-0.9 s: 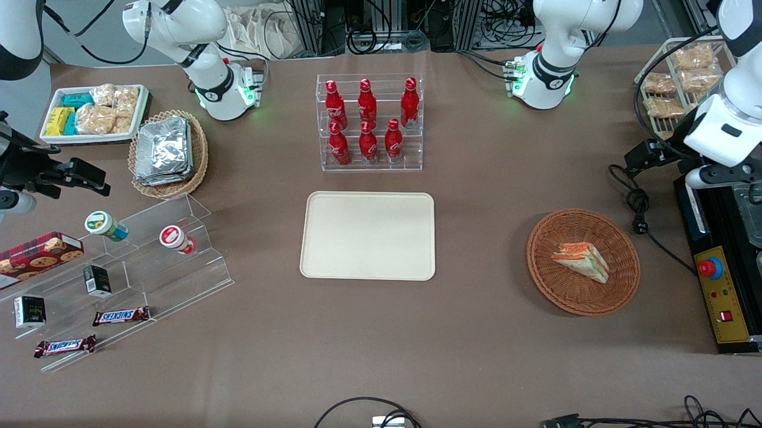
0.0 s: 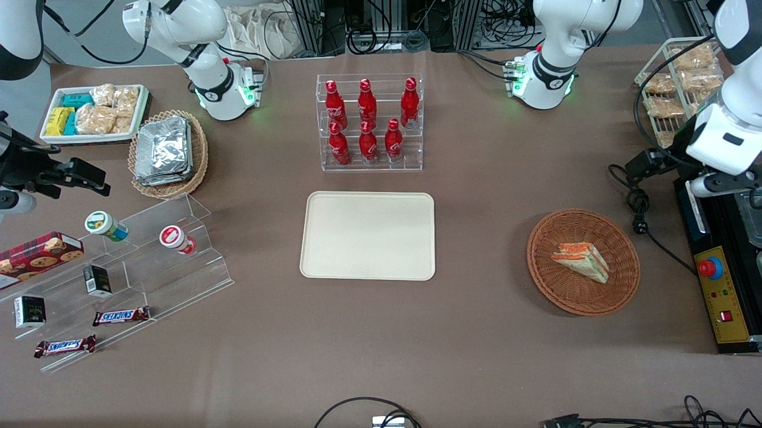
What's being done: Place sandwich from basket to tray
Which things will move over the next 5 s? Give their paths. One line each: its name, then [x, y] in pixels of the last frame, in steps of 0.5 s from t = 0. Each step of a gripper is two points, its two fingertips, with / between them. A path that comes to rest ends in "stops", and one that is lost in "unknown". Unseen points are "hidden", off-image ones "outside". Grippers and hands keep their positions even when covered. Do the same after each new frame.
wrapped triangular sandwich: [581, 260] [581, 260] [581, 260] [581, 260] [581, 260] [581, 260] [586, 259] [594, 253] [541, 238] [486, 236] [428, 244]
gripper: [631, 183]/[678, 174] [615, 226]/[646, 201] [588, 263]/[610, 235] [576, 266]/[595, 239] [572, 266]/[589, 241] [579, 258]/[584, 250] [585, 253]/[590, 249] [606, 243]/[612, 241] [559, 215]/[566, 216] [474, 209]/[481, 210] [429, 223]/[435, 224]

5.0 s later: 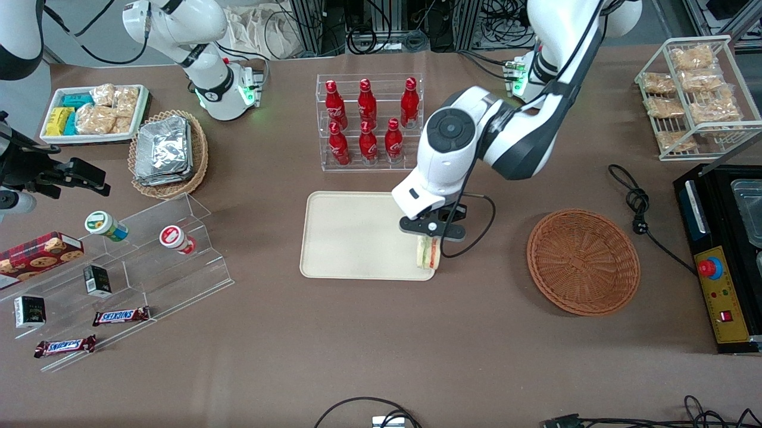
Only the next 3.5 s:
wrapped triangular sandwich: [427, 244] [417, 246] [413, 246] stops
gripper: [428, 223]/[435, 224] [418, 232]/[423, 233] [412, 232]/[417, 233] [408, 233]/[417, 235] [401, 238]/[433, 241] [431, 241]/[469, 242] [538, 234]/[580, 229] [617, 202]/[665, 196]

